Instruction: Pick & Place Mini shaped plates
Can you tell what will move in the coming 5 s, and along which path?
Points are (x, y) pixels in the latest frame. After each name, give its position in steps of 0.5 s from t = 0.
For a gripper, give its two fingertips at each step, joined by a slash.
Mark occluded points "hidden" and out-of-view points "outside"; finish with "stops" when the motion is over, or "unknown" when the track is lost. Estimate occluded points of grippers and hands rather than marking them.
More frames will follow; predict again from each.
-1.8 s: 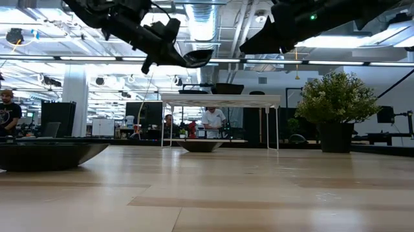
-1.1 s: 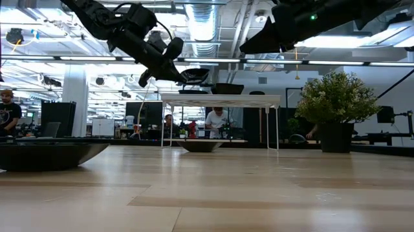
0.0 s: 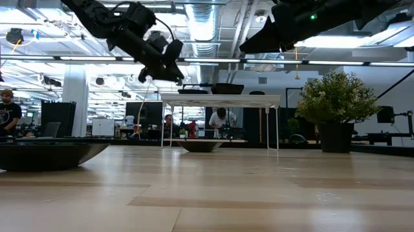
small black plate: (43, 157) (43, 157) (43, 157) (43, 157) (43, 157) (43, 157) (43, 157) (45, 152) (47, 148) (43, 156) (42, 158)
robot's left gripper: (179, 90)/(183, 88) (163, 67)/(164, 64) (114, 101)/(110, 95) (109, 91)/(103, 85) (106, 90)/(101, 82) (101, 96)/(94, 87) (69, 145)/(56, 134) (63, 162)/(50, 152) (59, 166)/(46, 156) (66, 165)/(53, 156) (66, 164)/(54, 154)
robot's right gripper: (240, 48)/(244, 50) (241, 47)/(244, 48) (241, 42)/(244, 44) (240, 41)/(244, 44) (239, 36)/(242, 39) (236, 27)/(238, 32) (237, 26)/(239, 33) (238, 30)/(240, 38) stops

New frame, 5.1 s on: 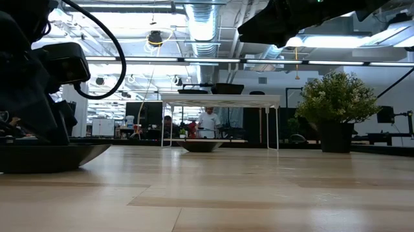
small black plate: (42, 158) (44, 155) (43, 157) (42, 158) (40, 150) (86, 103) (157, 53) (180, 52) (187, 63) (191, 73) (193, 91)
robot's left gripper: (66, 164)/(54, 154) (64, 177)/(52, 169) (60, 175)/(49, 165) (58, 172)/(52, 166) (57, 167)/(57, 167) (97, 137)/(97, 137) (156, 69)/(156, 69) (167, 52)/(167, 52) (179, 71)/(179, 71) (184, 79)/(184, 79) (183, 79)/(185, 79)
robot's right gripper: (238, 31)/(240, 38) (238, 31)/(240, 38) (238, 31)/(240, 38) (238, 31)/(240, 38) (238, 31)/(240, 38) (237, 29)/(239, 36) (234, 18)/(237, 27) (232, 15)/(236, 22) (232, 22)/(236, 28) stops

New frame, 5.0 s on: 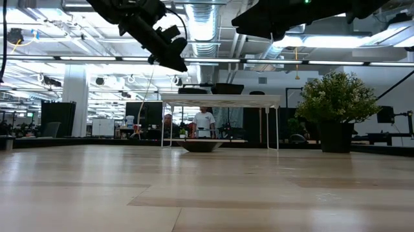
small black plate: (200, 146) (200, 146) (200, 146) (200, 146) (200, 146) (200, 144) (199, 142) (194, 141) (191, 112) (189, 64) (189, 55)
robot's left gripper: (183, 79)/(185, 79) (190, 78)/(192, 77) (190, 96)/(190, 96) (198, 116)/(198, 120) (194, 145)/(195, 151) (184, 157)/(184, 163) (185, 156)/(185, 162) (186, 159)/(186, 160) (189, 151)/(189, 151) (191, 79)/(191, 79) (180, 66)/(180, 66)

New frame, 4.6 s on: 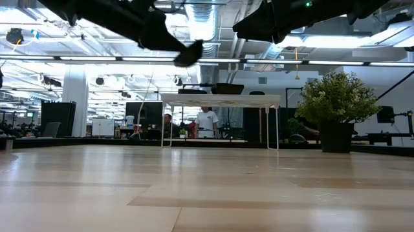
small black plate: (189, 54) (189, 55) (189, 56) (189, 57) (192, 70) (193, 77) (192, 89) stops
robot's left gripper: (187, 66)/(187, 66) (181, 71)/(181, 71) (187, 73)/(187, 73) (189, 65)/(189, 65) (188, 70)/(188, 70) (193, 85)/(193, 85) (190, 84)/(191, 86) (185, 64)/(187, 66) (141, 48)/(137, 43) (118, 49)/(114, 44) (118, 45)/(114, 38)
robot's right gripper: (233, 29)/(237, 34) (233, 28)/(237, 33) (233, 29)/(237, 33) (233, 28)/(237, 33) (233, 28)/(237, 33) (232, 29)/(237, 34) (232, 29)/(237, 34) (233, 29)/(237, 33) (235, 38)/(239, 39) (258, 23)/(253, 35) (305, 36)/(295, 48)

